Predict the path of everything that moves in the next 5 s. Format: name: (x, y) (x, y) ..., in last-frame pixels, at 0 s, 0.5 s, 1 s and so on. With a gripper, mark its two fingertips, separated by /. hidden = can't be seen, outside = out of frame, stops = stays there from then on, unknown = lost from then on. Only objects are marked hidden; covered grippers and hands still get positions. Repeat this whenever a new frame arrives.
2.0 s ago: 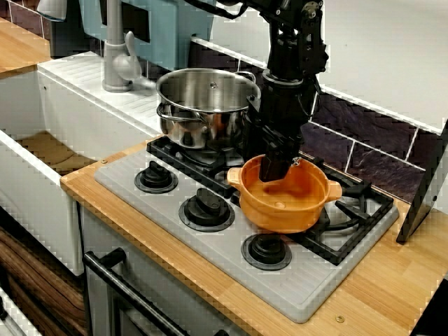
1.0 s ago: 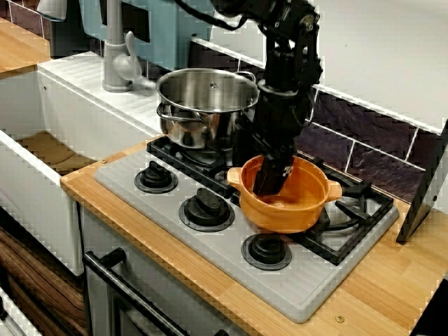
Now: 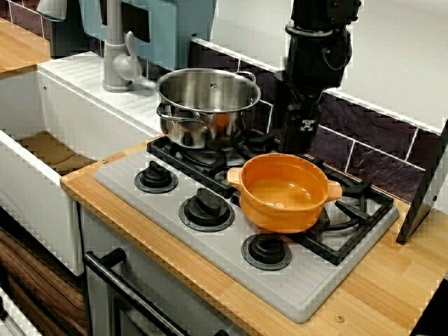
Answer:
orange pot with two handles: (284, 194) (284, 194) (284, 194) (283, 194) (281, 183) (285, 159) (279, 133) (261, 112) (257, 97) (256, 79) (219, 55)
black robot gripper: (295, 152)/(281, 128) (298, 160)/(302, 136) (298, 178)/(314, 154) (304, 191)/(314, 171) (295, 184)/(300, 174) (290, 158)/(291, 150) (273, 129)/(269, 123) (248, 106)/(240, 100) (239, 89)/(231, 83) (236, 68)/(228, 64) (201, 46)/(193, 42)

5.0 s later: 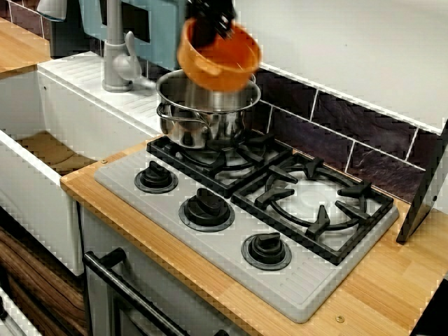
orange pot with two handles: (219, 55) (190, 29) (187, 30) (183, 19) (177, 15) (164, 8) (156, 1) (156, 0) (188, 0) (228, 11) (260, 57)
black robot gripper: (201, 46)/(193, 42) (169, 20)/(161, 17) (164, 18)/(156, 15) (158, 6)/(150, 3) (158, 5)/(150, 2) outside outside outside outside outside outside

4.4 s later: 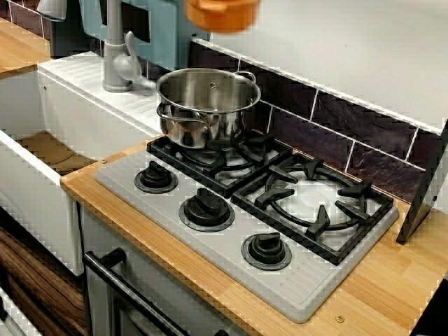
orange pot with two handles: (222, 1) (254, 48) (285, 95) (296, 132) (294, 162) (290, 187) (287, 190) stops
black robot gripper: outside outside (281, 107)/(272, 100) (280, 124)/(271, 117) (278, 153)/(269, 145) (277, 177)/(267, 166) (283, 181)/(263, 158) (271, 136)/(247, 117) (276, 85)/(251, 70) (281, 44)/(257, 31) (298, 58)/(278, 39)

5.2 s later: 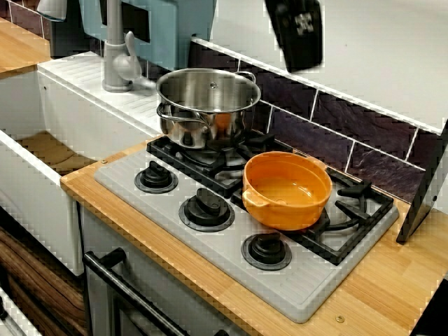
black robot gripper: (305, 69)/(288, 46) (309, 91)/(305, 68) (314, 113)/(323, 90) (319, 139)/(340, 116) (330, 182)/(355, 155) (341, 225)/(370, 193) (352, 267)/(384, 232) (365, 267)/(400, 232) (378, 266)/(416, 232) (380, 235)/(413, 204) (374, 165)/(397, 137)

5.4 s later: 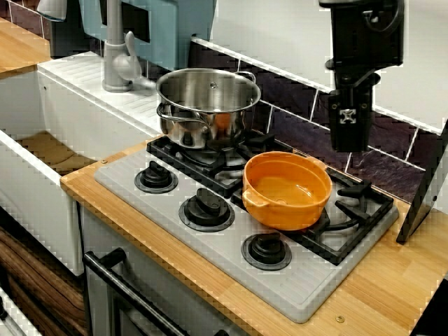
orange pot with two handles: (287, 190) (287, 190) (287, 190) (287, 190) (287, 190) (287, 190) (287, 190) (286, 188) (282, 174) (281, 131) (274, 78)
black robot gripper: (349, 150)/(356, 127) (336, 136)/(336, 113) (336, 137)/(332, 113) (315, 182)/(308, 153) (312, 203)/(305, 173) (303, 216)/(296, 186) (295, 229)/(288, 199) (291, 230)/(287, 210) (286, 208)/(284, 195) (285, 157)/(283, 148) (280, 104)/(276, 95)

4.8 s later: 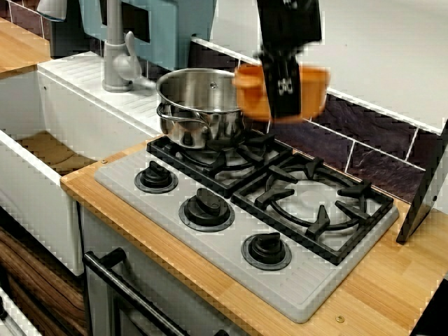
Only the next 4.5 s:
orange pot with two handles: (281, 92) (263, 57) (226, 32) (216, 36) (226, 43) (264, 54) (318, 91) (330, 135) (319, 151) (316, 164)
black robot gripper: (286, 116)/(283, 107) (270, 85)/(266, 77) (234, 62)/(230, 55) (222, 70)/(219, 62) (229, 78)/(227, 70) (263, 85)/(264, 76) (308, 122)/(312, 113) (312, 165)/(318, 156) (302, 181)/(307, 173) (300, 195)/(304, 187)

